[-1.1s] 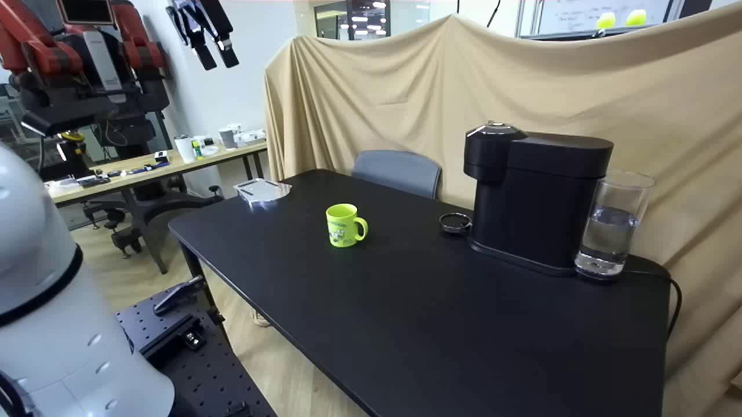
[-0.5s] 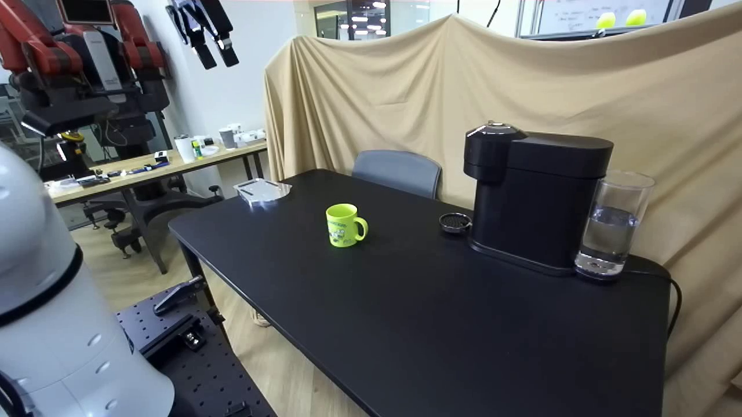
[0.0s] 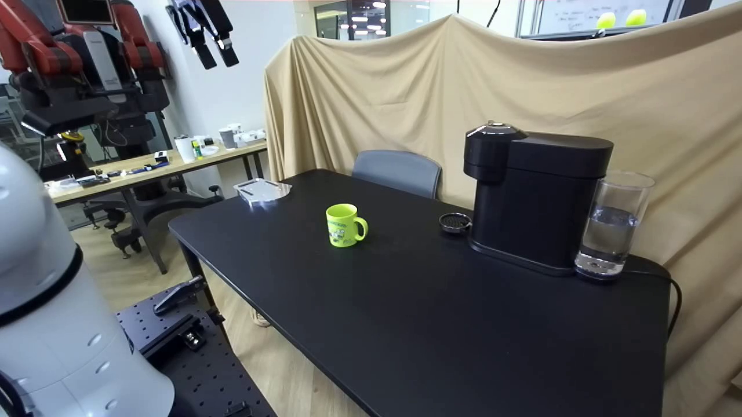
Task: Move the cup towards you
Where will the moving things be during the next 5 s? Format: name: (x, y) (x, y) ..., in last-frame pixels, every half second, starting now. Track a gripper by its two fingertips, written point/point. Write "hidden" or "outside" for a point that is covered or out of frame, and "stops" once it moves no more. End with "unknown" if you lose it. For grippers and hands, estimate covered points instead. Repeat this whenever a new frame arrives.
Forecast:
gripper: (234, 64)/(213, 67) (234, 64)/(213, 67) (257, 77)/(236, 77) (308, 105)/(281, 105) (314, 119)/(288, 118) (348, 170)/(318, 167) (350, 184)/(320, 181) (362, 189)/(332, 191) (362, 192)/(333, 194) (369, 200)/(340, 202) (373, 211)/(347, 213)

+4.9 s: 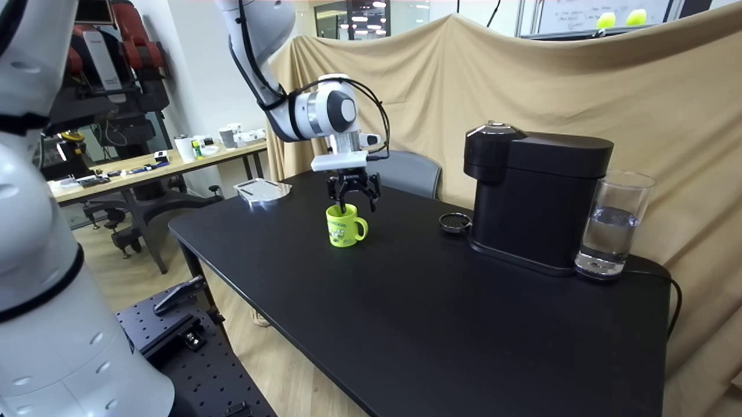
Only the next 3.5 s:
green mug: (344, 226) (344, 226) (334, 224) (333, 226) (330, 239) (332, 249) stops
gripper: (373, 210)/(346, 211) (365, 215)/(353, 215) (349, 216)/(346, 216) (349, 216)/(346, 216) (349, 230)/(346, 230) (350, 241)/(347, 241) (357, 240)/(342, 240) (354, 225)/(322, 223)

